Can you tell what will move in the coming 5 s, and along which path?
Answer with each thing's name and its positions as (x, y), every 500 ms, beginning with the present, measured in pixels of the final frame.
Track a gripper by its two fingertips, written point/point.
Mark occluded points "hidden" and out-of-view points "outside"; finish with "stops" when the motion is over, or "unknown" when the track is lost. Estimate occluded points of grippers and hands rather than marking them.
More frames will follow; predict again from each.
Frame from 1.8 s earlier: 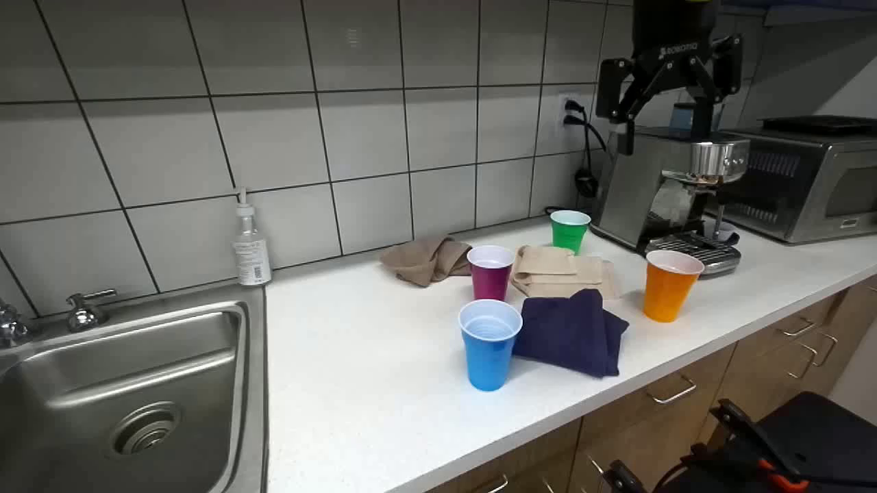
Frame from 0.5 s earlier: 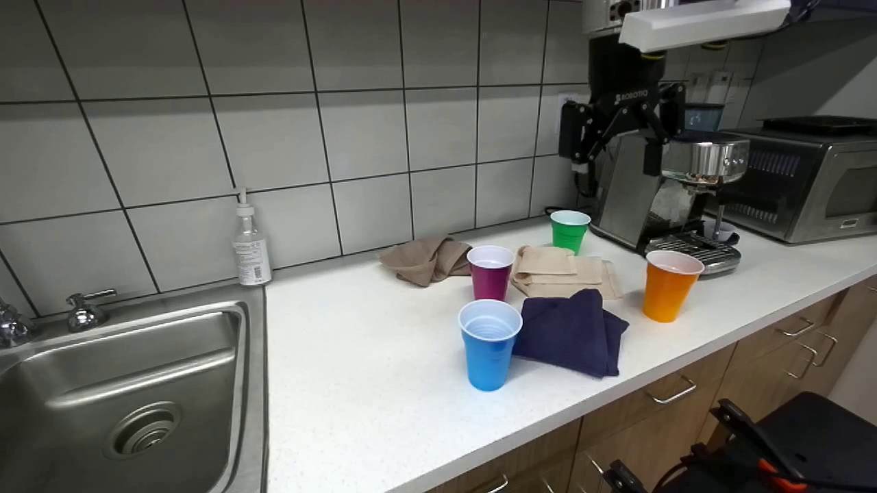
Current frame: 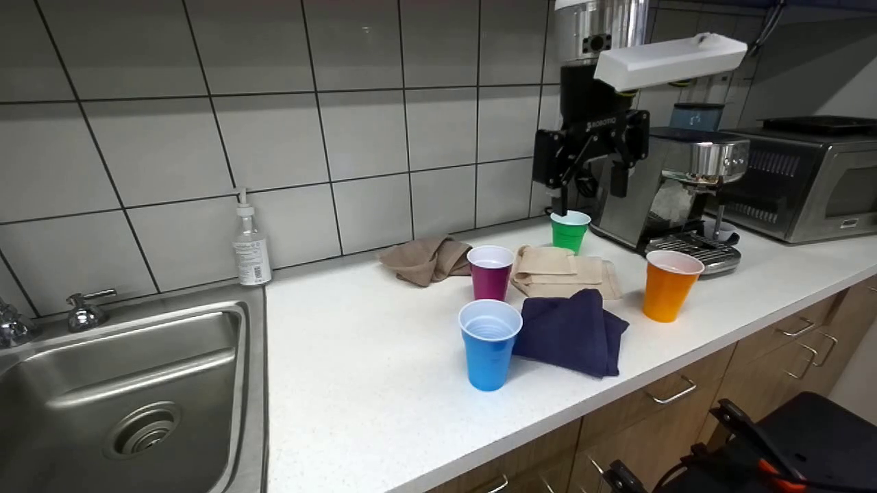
blue plastic cup: (489, 344) (489, 344) (489, 344) (489, 344) (489, 344) (489, 344) (489, 344) (492, 343) (486, 331) (485, 293) (486, 247)
gripper: (614, 195)/(563, 213) (588, 221)/(540, 239) (565, 248)/(520, 267) (552, 273)/(509, 294) (544, 289)/(502, 311) (537, 304)/(496, 327) (528, 317)/(502, 332) (516, 324)/(514, 326) (511, 316)/(509, 317) (505, 279)/(503, 280) (511, 230)/(508, 231)

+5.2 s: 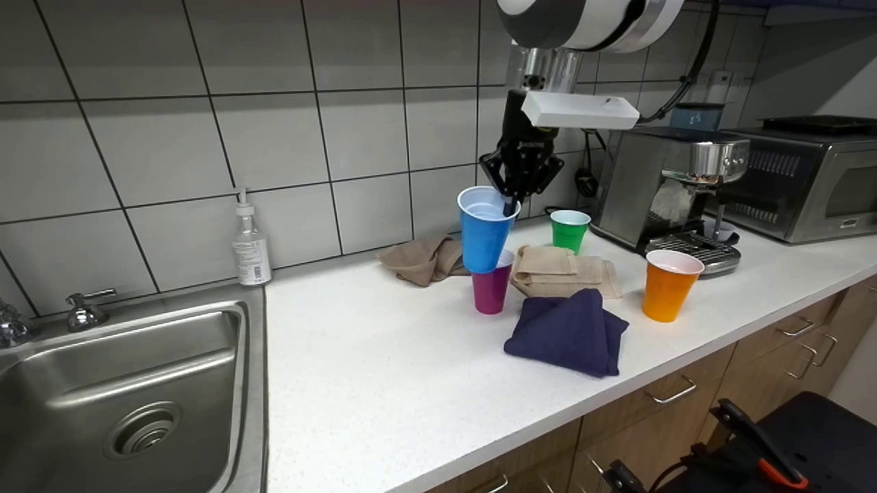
blue plastic cup: (486, 229) (490, 218) (493, 207) (498, 210) (498, 216) (496, 221) (494, 229) (492, 238) (490, 245) (489, 251) (488, 256)
gripper: (512, 217)/(510, 217) (515, 196)/(513, 196) (518, 198)/(516, 198) (522, 201)/(519, 201) (522, 207)/(519, 207) (519, 211)/(517, 211) (517, 220)/(515, 220) (515, 226)/(512, 226) (513, 234)/(510, 234) (512, 242)/(509, 242) (510, 247)/(508, 247)

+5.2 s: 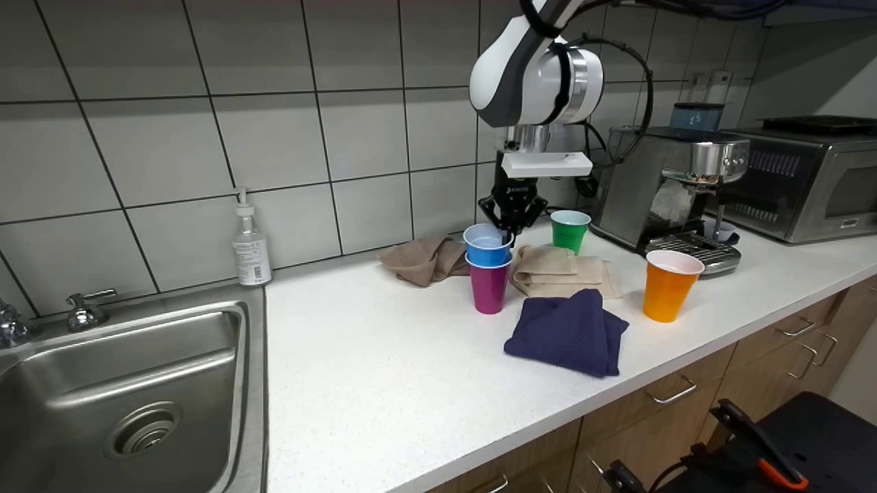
blue plastic cup: (488, 259) (491, 277) stops
gripper: (510, 247)/(507, 247) (521, 242)/(496, 245) (543, 222)/(504, 227) (575, 205)/(539, 213) (586, 201)/(551, 211) (586, 201)/(551, 211) (581, 209)/(546, 218) (578, 209)/(544, 217) (571, 212)/(537, 219) (570, 216)/(537, 223) (565, 220)/(545, 224)

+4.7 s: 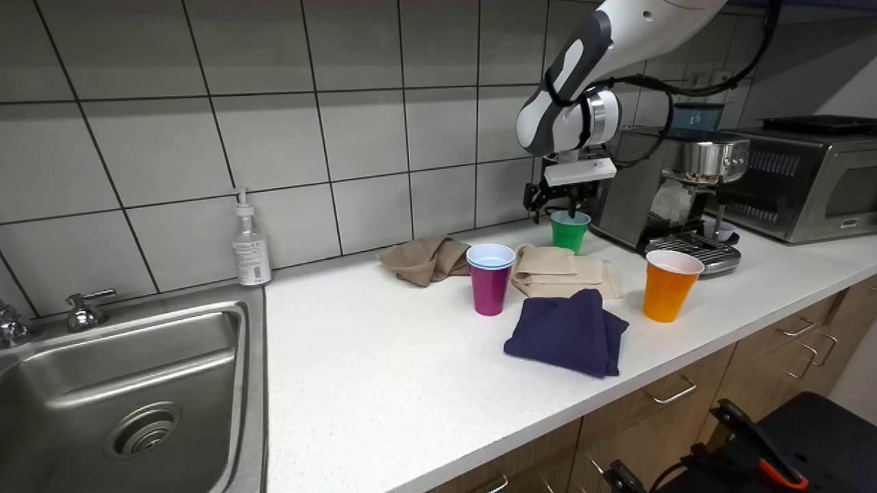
green plastic cup: (569, 234) (569, 233) (569, 232) (566, 224) (563, 211) (568, 202) (570, 197) (557, 195) (543, 193) (529, 192) (517, 194)
gripper: (570, 217)/(538, 224) (562, 221)/(548, 224) (556, 223)/(554, 223) (553, 210)/(551, 211) (551, 199)/(550, 199) (556, 189)/(554, 189) (559, 184)/(557, 184) (545, 180)/(543, 180) (531, 173)/(529, 173) (515, 172)/(513, 173) (504, 178)/(502, 179)

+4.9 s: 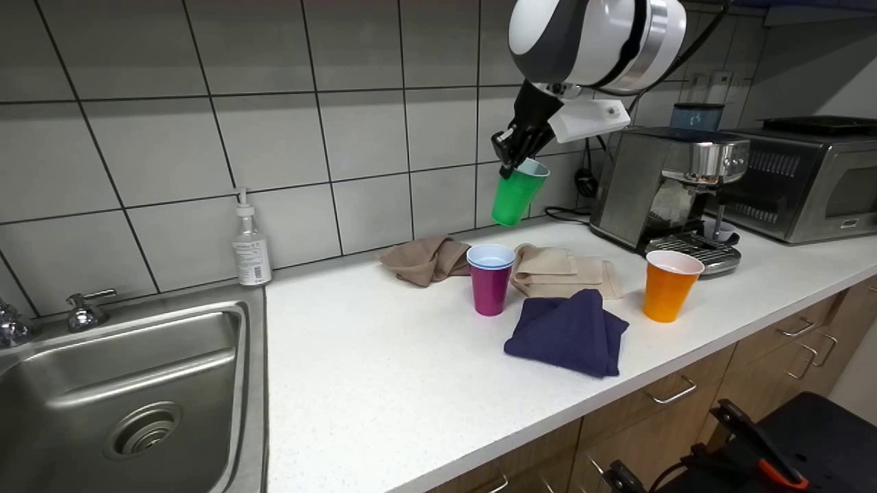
green plastic cup: (518, 192) (514, 201) (509, 209) (507, 214) (505, 218) (503, 223) (500, 229) (498, 238) (496, 245) (495, 252) (495, 259)
gripper: (506, 175)/(504, 176) (502, 186)/(500, 187) (497, 190)/(496, 191) (494, 195)/(492, 195) (492, 200)/(491, 200) (491, 205)/(490, 206) (489, 212)/(487, 213) (486, 221)/(484, 222) (484, 231)/(483, 232) (482, 239)/(481, 240) (485, 248)/(484, 249)

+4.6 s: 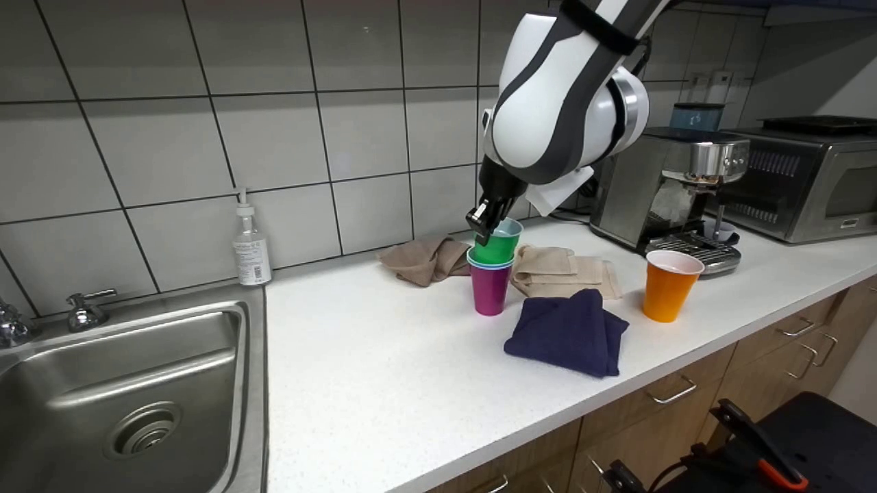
green plastic cup: (495, 253) (495, 261) (495, 268) stops
gripper: (482, 241)/(481, 242) (485, 249)/(484, 250) (485, 249)/(484, 251) (493, 239)/(479, 253) (499, 227)/(473, 251) (508, 220)/(478, 240) (538, 204)/(506, 220) (571, 194)/(539, 208) (576, 193)/(544, 205) (586, 193)/(551, 206) (615, 199)/(577, 210)

